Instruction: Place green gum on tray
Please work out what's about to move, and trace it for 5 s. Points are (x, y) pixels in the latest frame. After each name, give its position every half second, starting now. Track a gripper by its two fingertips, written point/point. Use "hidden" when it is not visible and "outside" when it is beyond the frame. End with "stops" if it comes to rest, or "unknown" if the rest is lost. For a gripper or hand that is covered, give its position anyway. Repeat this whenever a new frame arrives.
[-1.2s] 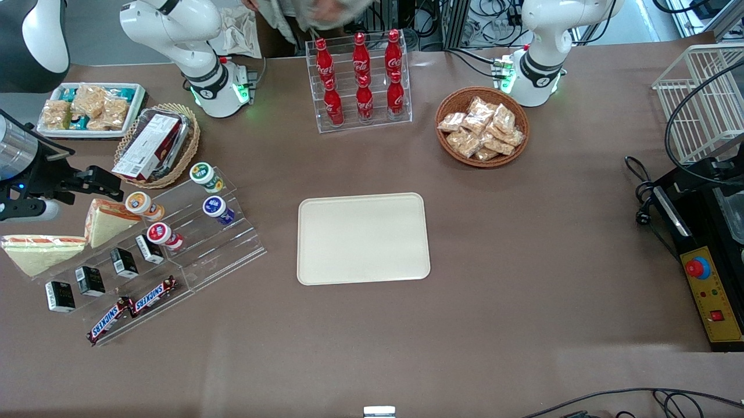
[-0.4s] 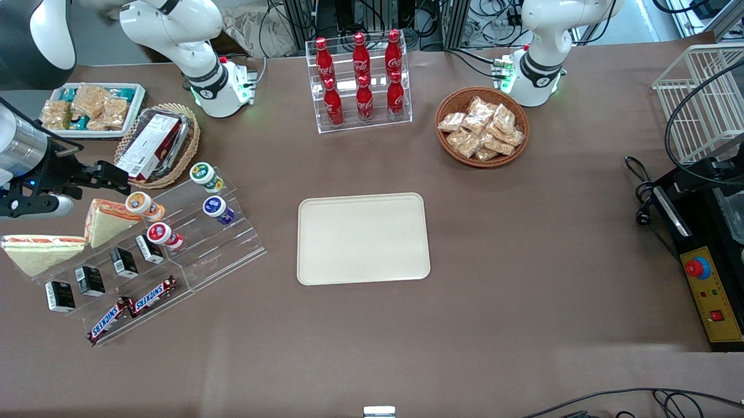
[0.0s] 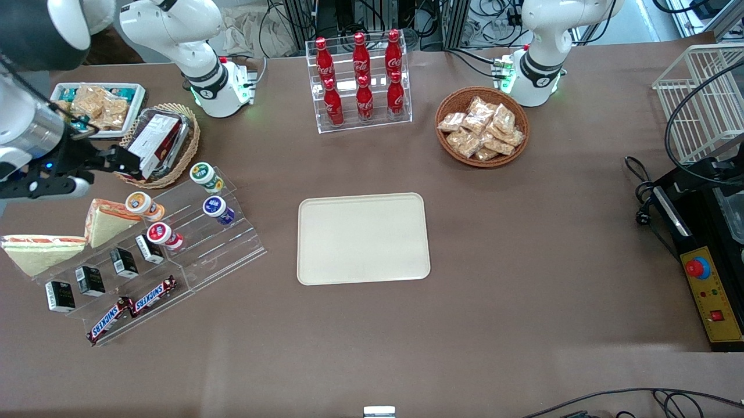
green-lidded gum bottle: (206, 176) (206, 176) (206, 176) (206, 176) (206, 176) (206, 176) (204, 174) (196, 163) (216, 151) (284, 173) (309, 190)
gripper: (95, 181)/(139, 177) (132, 175)/(172, 172) (168, 175)/(203, 173) (178, 177)/(212, 176) (184, 177)/(216, 176) (194, 178)/(214, 177) (194, 177)/(214, 177) (179, 159)/(201, 159) (194, 146)/(218, 148) (272, 164)/(295, 169) (313, 185)/(331, 191)

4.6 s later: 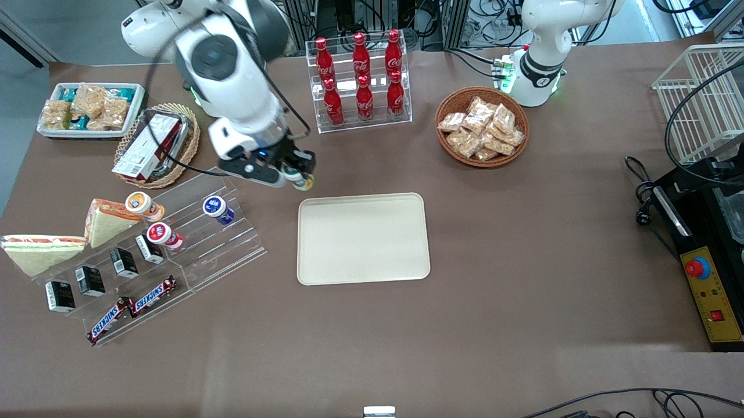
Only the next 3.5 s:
green-lidded gum bottle: (298, 178) (312, 192) (326, 207) (321, 210) (316, 212) stops
gripper: (284, 170)/(305, 175) (313, 188)/(332, 193) (317, 202)/(334, 208) (312, 205)/(329, 210) (304, 211)/(322, 216) (299, 208)/(326, 217) (281, 175)/(312, 182) (222, 127)/(263, 128)

